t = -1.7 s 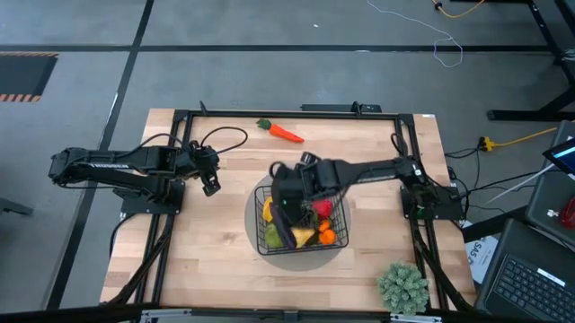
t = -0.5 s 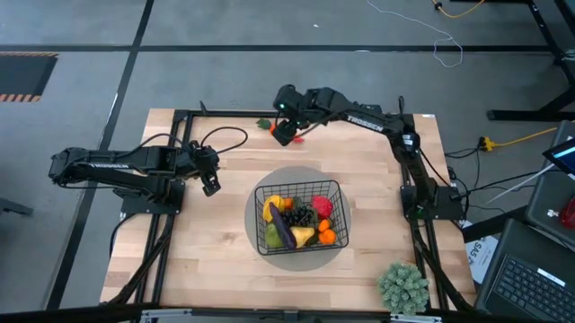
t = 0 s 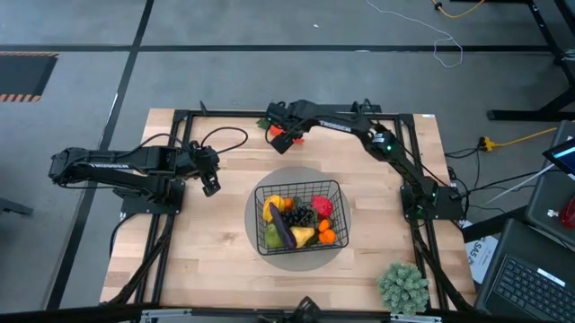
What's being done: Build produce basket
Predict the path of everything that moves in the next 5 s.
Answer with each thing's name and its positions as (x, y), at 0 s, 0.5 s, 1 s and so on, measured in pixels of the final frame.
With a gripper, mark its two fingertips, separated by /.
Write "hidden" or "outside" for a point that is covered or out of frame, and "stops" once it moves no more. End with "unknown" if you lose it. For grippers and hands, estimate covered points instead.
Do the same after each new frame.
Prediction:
orange toy carrot: (280, 131) (280, 131) (280, 131) (279, 133) (277, 135) (276, 138) (283, 135) (290, 141) (285, 175) (284, 189) (284, 197)
robot's right gripper: (289, 139)/(297, 132) (292, 140)/(299, 132) (291, 147)/(297, 140) (292, 146)/(296, 140) (287, 141)/(289, 135) (284, 146)/(284, 146) (294, 138)/(294, 138) (305, 146)/(305, 146) (299, 186)/(299, 185) (301, 208)/(301, 208) (302, 213)/(302, 212)

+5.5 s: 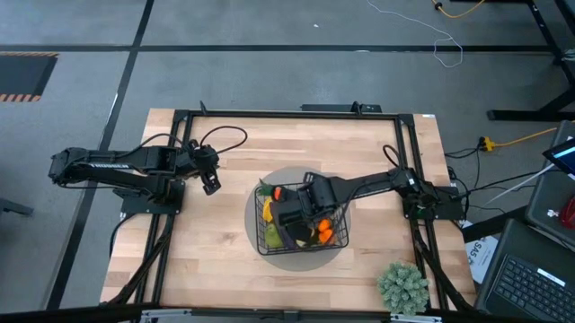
robot's left gripper: (218, 164)/(219, 166) (218, 164)/(219, 166) (218, 164)/(219, 166) (218, 164)/(219, 166) (218, 164)/(219, 166) (218, 164)/(219, 166) (218, 163)/(219, 165) (222, 159)/(224, 161) (224, 161)/(225, 163) (222, 163)/(223, 166) (225, 180)/(225, 182)
robot's right gripper: (301, 207)/(301, 206) (299, 208)/(302, 200) (298, 210)/(300, 201) (289, 209)/(291, 200) (298, 197)/(300, 188) (313, 178)/(315, 168) (337, 167)/(340, 158) (343, 171)/(347, 162) (347, 190)/(347, 182) stops

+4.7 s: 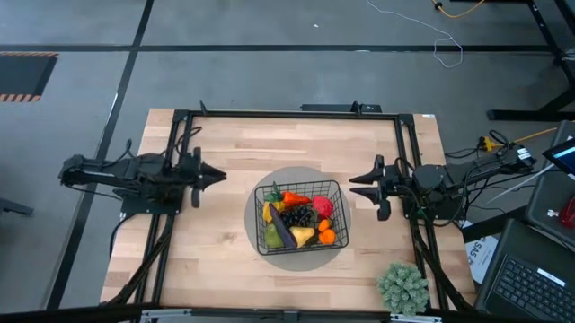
robot's left gripper: (227, 173)/(227, 175) (228, 183)/(228, 185) (230, 187)/(230, 189) stops
robot's right gripper: (350, 189)/(350, 181) (350, 192)/(349, 184) (350, 192)/(349, 184) (350, 192)/(349, 184) (350, 193)/(349, 185) (350, 194)/(349, 185) (351, 200)/(350, 192) (356, 193)/(355, 184) (364, 186)/(364, 178) (366, 186)/(365, 178) (361, 190)/(360, 182)

